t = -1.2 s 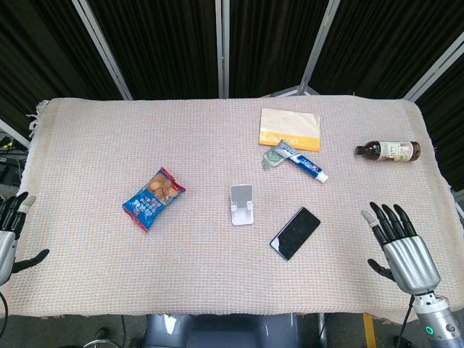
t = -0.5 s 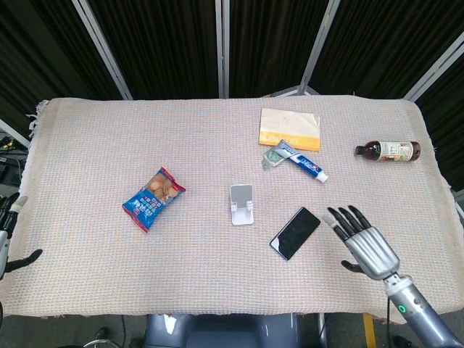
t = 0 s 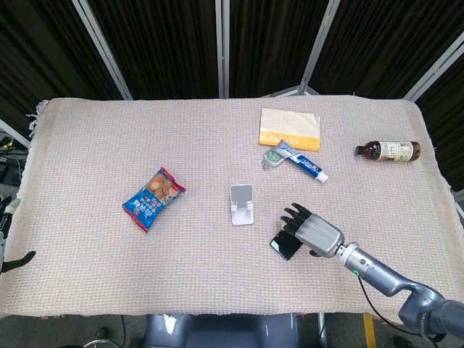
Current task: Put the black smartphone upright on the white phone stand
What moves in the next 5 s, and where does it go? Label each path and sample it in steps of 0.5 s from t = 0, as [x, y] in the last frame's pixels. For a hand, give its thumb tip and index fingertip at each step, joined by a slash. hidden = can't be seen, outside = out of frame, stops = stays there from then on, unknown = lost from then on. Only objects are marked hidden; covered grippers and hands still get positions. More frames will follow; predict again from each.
black smartphone: [295, 233] [295, 233] [298, 235] [299, 231] [289, 206] [273, 172] [248, 179] [248, 186] [246, 188] [242, 188] [240, 187]
right robot hand: [310, 253]/[283, 227] [307, 252]/[279, 231] [304, 251]/[278, 233] [303, 247]/[278, 230] [295, 222]/[269, 207] [281, 188]/[255, 174] [262, 185]/[233, 178] [262, 191]/[234, 186] [259, 192]/[233, 188] [255, 192]/[227, 188] [254, 192]/[223, 187]

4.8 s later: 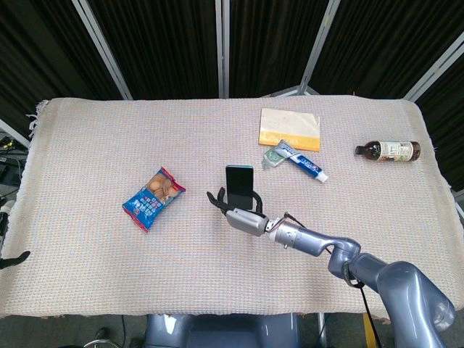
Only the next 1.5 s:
left robot hand: [29, 252]/[13, 202] [30, 252]/[14, 202] [34, 254]/[19, 202] [44, 256]/[32, 203]
right robot hand: [253, 192]/[223, 188] [255, 192]/[223, 186] [274, 193]/[245, 181] [339, 215]/[306, 187]

